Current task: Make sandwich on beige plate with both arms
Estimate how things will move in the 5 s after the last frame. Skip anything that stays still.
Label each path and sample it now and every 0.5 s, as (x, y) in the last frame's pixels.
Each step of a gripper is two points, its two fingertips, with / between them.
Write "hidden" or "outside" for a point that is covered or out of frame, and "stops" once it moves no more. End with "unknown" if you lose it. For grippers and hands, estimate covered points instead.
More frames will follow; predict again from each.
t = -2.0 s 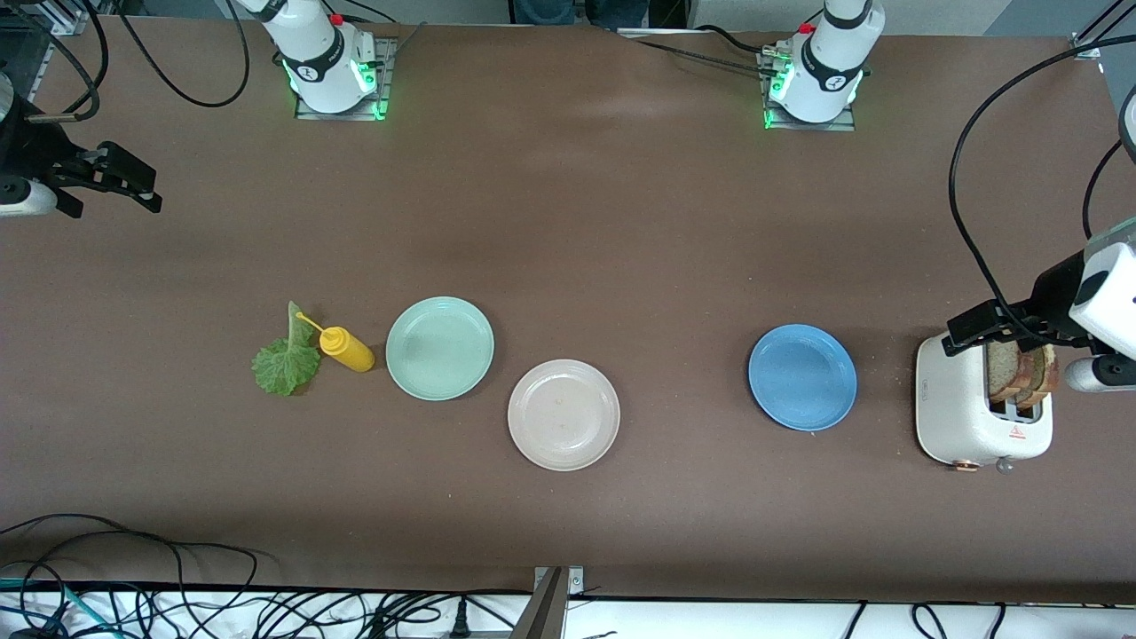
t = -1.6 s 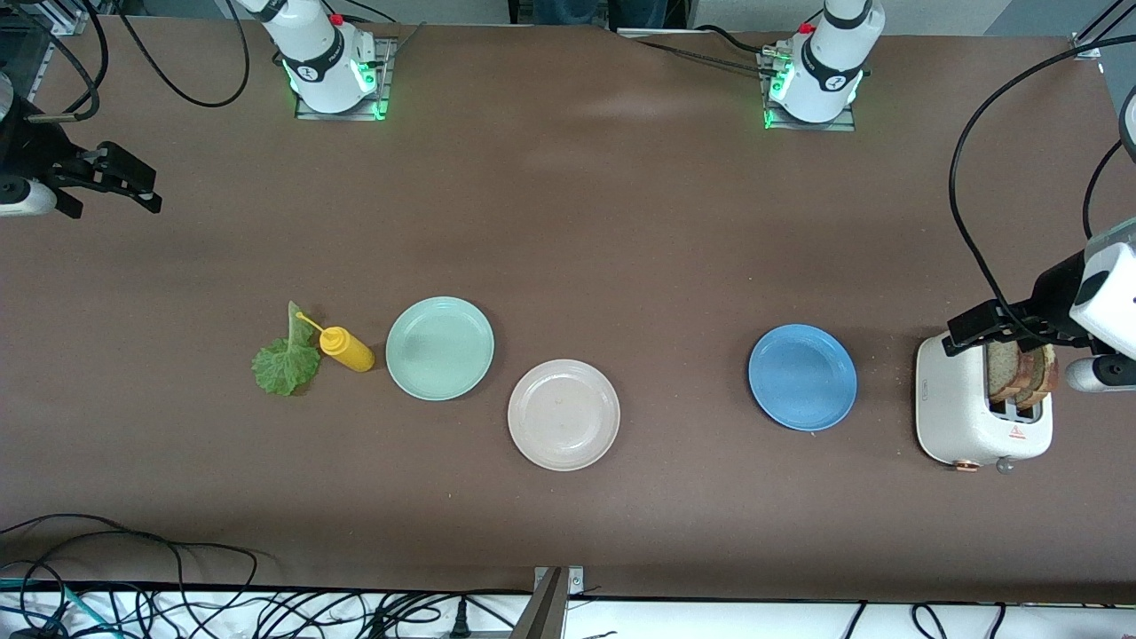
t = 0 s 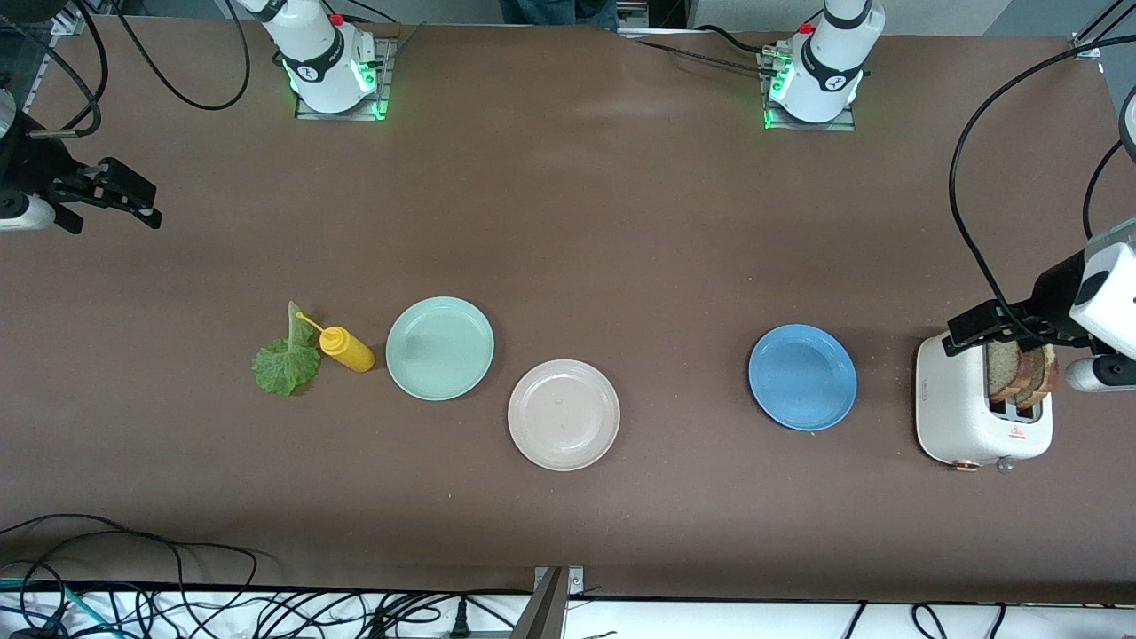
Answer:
robot's left gripper: (943, 345)/(1012, 342) (943, 345)/(1012, 342) (943, 345)/(1012, 342) (945, 345)/(1014, 342) (947, 345)/(1016, 342) (948, 345)/(1018, 343) (945, 344)/(1015, 343) (942, 343)/(1011, 343) (983, 344)/(1053, 350) (994, 368)/(1059, 383) (995, 379)/(1058, 396)

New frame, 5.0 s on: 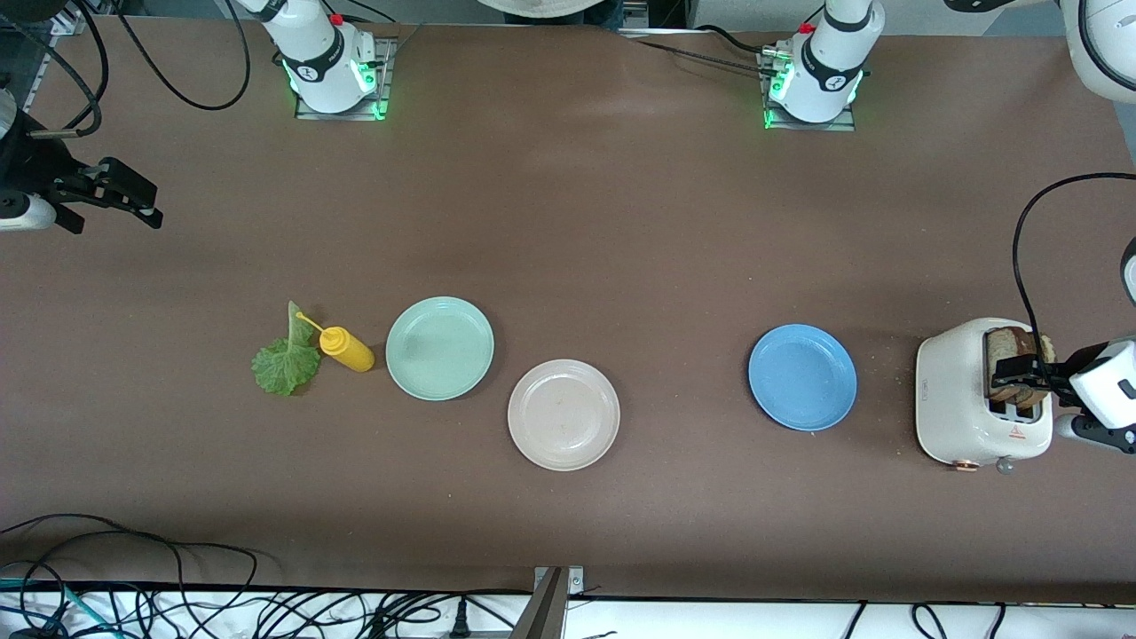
bread slice: (1003, 373) (1003, 373) (1003, 372) (1004, 370) (1013, 372) (1038, 381) (981, 376) (820, 367) (678, 374) (563, 392) (561, 413)
robot's left gripper: (994, 380)/(1058, 396) (991, 366)/(1051, 381) (987, 355)/(1029, 366) (999, 350)/(1036, 358) (1009, 354)/(1016, 356) (1049, 362)/(1057, 363) (1010, 359)/(1016, 359) (795, 321)/(800, 321) (647, 332)/(651, 330) (564, 375)/(568, 373) (565, 397)/(568, 395)

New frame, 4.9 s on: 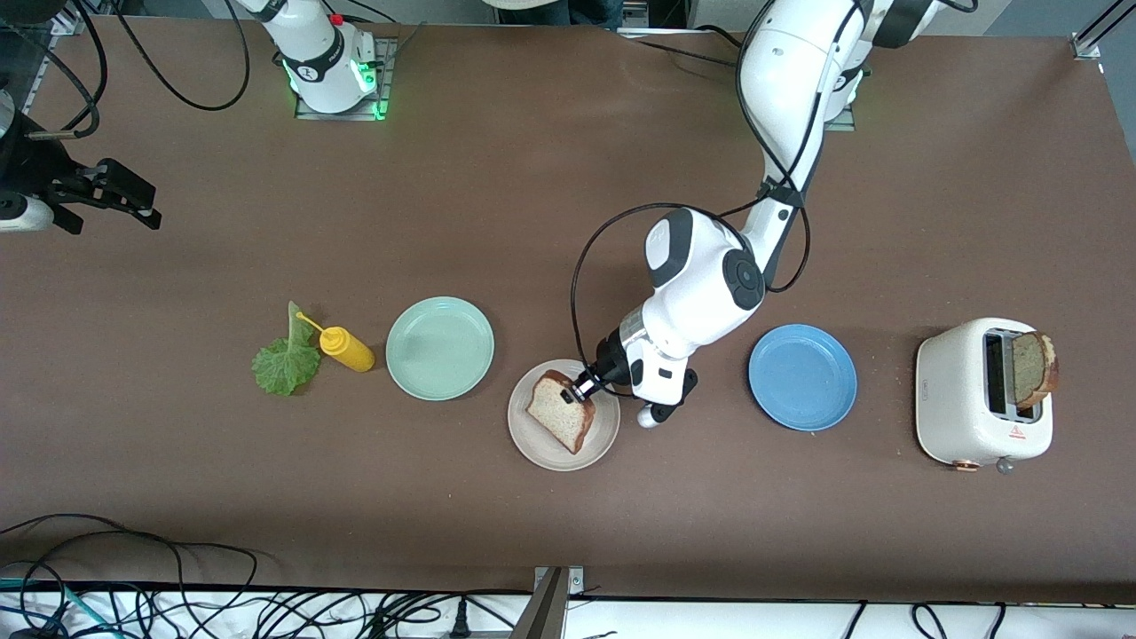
robot's left gripper: (562, 394)/(565, 391) (565, 398)/(567, 396) (557, 392)/(560, 389) (554, 388)/(557, 386) (547, 397)/(568, 380) (549, 393)/(583, 368) (570, 386)/(608, 363) (596, 384)/(637, 362) (671, 366)/(722, 347) (801, 335)/(864, 325) (903, 322)/(969, 321)

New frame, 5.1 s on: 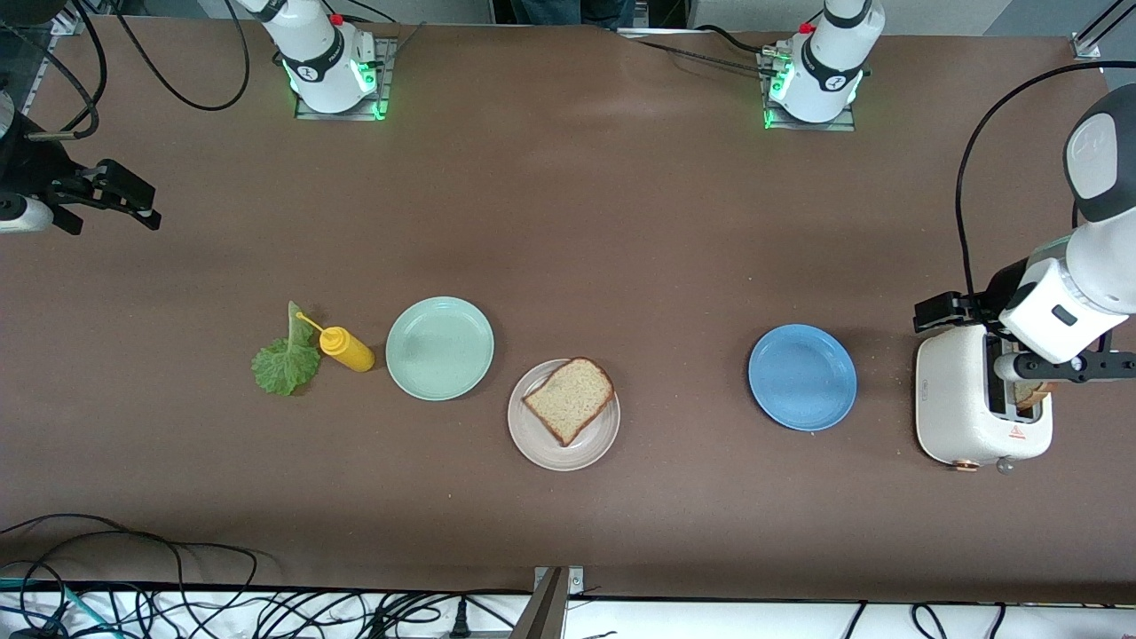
green lettuce leaf: (288, 359) (288, 359) (288, 359) (288, 359) (288, 359) (288, 359) (288, 359) (288, 359) (287, 359) (277, 360) (245, 364)
robot's right gripper: (82, 228)/(154, 224) (82, 228)/(154, 224) (82, 228)/(154, 224) (82, 228)/(154, 224) (83, 229)/(155, 225) (141, 258)/(206, 252) (195, 304)/(249, 301) (241, 327)/(287, 326) (268, 324)/(301, 325) (284, 329)/(285, 329) (248, 329)/(250, 329)

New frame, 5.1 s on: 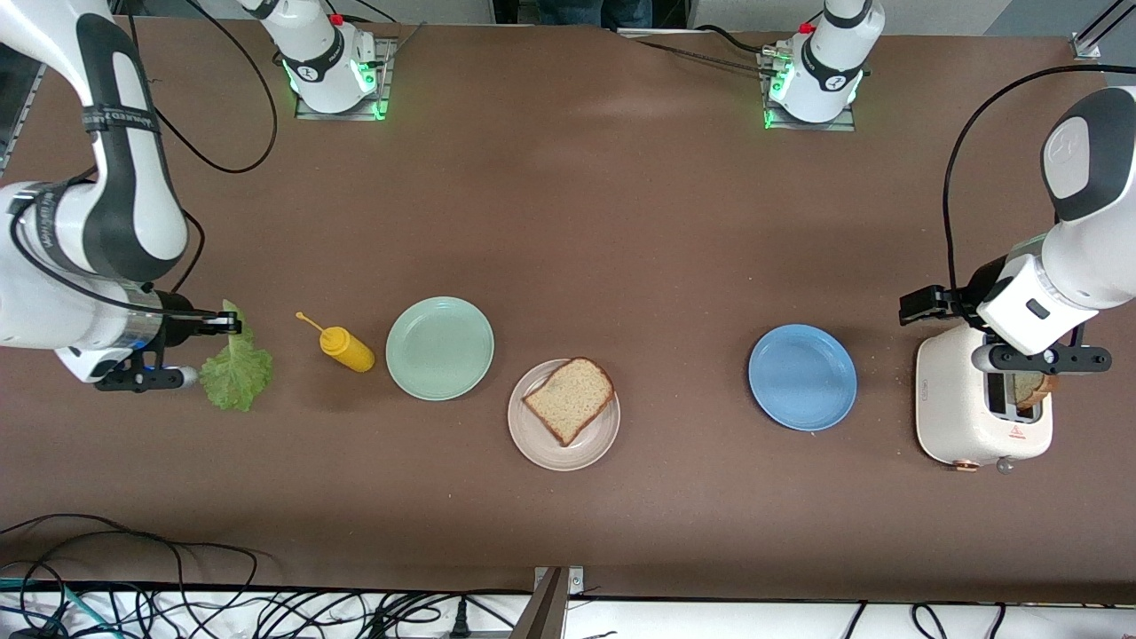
green lettuce leaf: (236, 366) (251, 364) (383, 368) (460, 371) (526, 381) (558, 399) stops
robot's left gripper: (900, 316)/(964, 317) (898, 316)/(962, 318) (898, 316)/(962, 319) (897, 317)/(961, 319) (897, 317)/(961, 319) (894, 318)/(958, 320) (893, 318)/(956, 320) (892, 318)/(955, 320) (919, 321)/(982, 321) (995, 324)/(1062, 331) (1040, 348)/(1111, 357)
robot's right gripper: (235, 327)/(237, 327) (257, 321)/(259, 322) (397, 328)/(399, 329) (489, 337)/(491, 338) (552, 354)/(553, 356) (566, 377)/(579, 391) (503, 370)/(538, 393) (368, 335)/(420, 343) (228, 317)/(281, 305) (183, 327)/(220, 296) (236, 354)/(253, 311)

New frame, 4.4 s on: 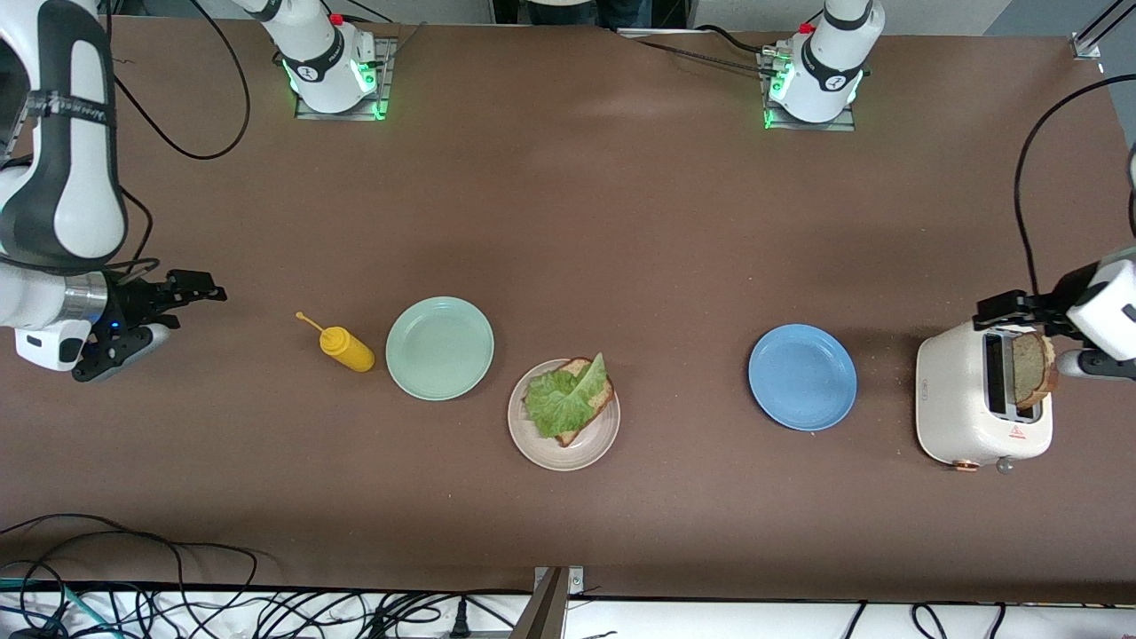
bread slice: (1029, 371) (1029, 371) (1029, 371) (1029, 371) (1029, 371) (1029, 371) (1029, 371) (1032, 372) (1049, 381) (1059, 387) (1057, 388)
yellow mustard bottle: (344, 346) (344, 346) (344, 346) (345, 346) (346, 347) (345, 351) (342, 360) (348, 371) (377, 382) (404, 384) (421, 381)
robot's left gripper: (976, 321)/(1042, 327) (1038, 340)/(1108, 349) (1029, 365)/(1098, 375) (1012, 381)/(1075, 389) (1025, 380)/(1078, 387) (1022, 375)/(1075, 383) (1021, 365)/(1048, 369) (1028, 368)/(1037, 369) (1054, 374)/(1062, 375) stops
robot's right gripper: (179, 321)/(222, 295) (223, 346)/(243, 306) (282, 365)/(291, 317) (335, 364)/(339, 317) (351, 368)/(355, 321) (361, 361)/(363, 333) (359, 363)/(360, 348) (359, 373)/(359, 368) (375, 386)/(377, 382) (393, 387)/(395, 382) (424, 392)/(424, 388)

